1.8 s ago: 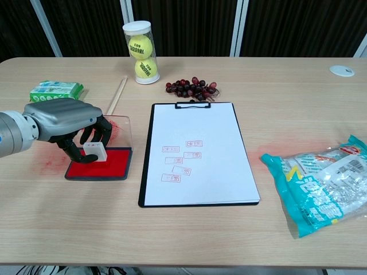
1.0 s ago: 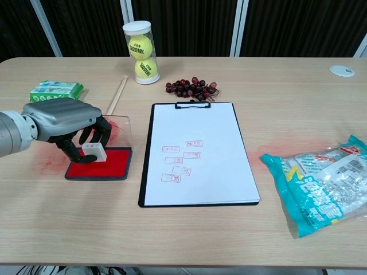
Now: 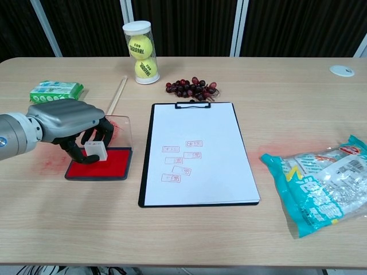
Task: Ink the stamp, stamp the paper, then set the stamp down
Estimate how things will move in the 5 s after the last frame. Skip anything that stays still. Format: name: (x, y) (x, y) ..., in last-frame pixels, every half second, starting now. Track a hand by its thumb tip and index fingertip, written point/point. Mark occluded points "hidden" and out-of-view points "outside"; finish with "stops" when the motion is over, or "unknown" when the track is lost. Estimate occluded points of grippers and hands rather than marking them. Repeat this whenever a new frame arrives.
white and red stamp: (97, 155) (96, 156) (110, 136) (154, 123) (192, 123) (211, 140) (216, 151) (213, 155) (216, 155) (216, 155) (207, 127)
five-fingered robot hand: (96, 158)/(96, 143) (96, 159)/(95, 145) (107, 139)/(106, 124) (153, 125)/(152, 109) (192, 123)/(190, 108) (213, 141)/(209, 126) (218, 152)/(214, 137) (214, 156)/(211, 142) (218, 158)/(214, 143) (218, 159)/(214, 143) (209, 130)/(206, 113)

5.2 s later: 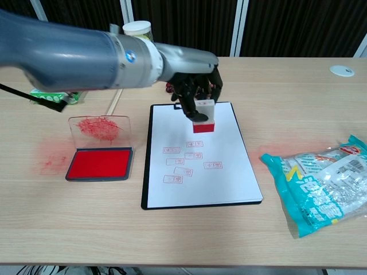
white and red stamp: (204, 116) (113, 100) (36, 127) (33, 155) (36, 157) (36, 157) (35, 158) (37, 156) (37, 157) (35, 160) (35, 160)
five-fingered robot hand: (205, 118)/(202, 100) (112, 101)/(112, 84) (33, 128)/(33, 113) (30, 156)/(32, 143) (34, 159)/(35, 145) (33, 158)/(35, 145) (33, 159)/(34, 146) (31, 156)/(38, 142) (30, 156)/(38, 142) (27, 154)/(34, 144) outside

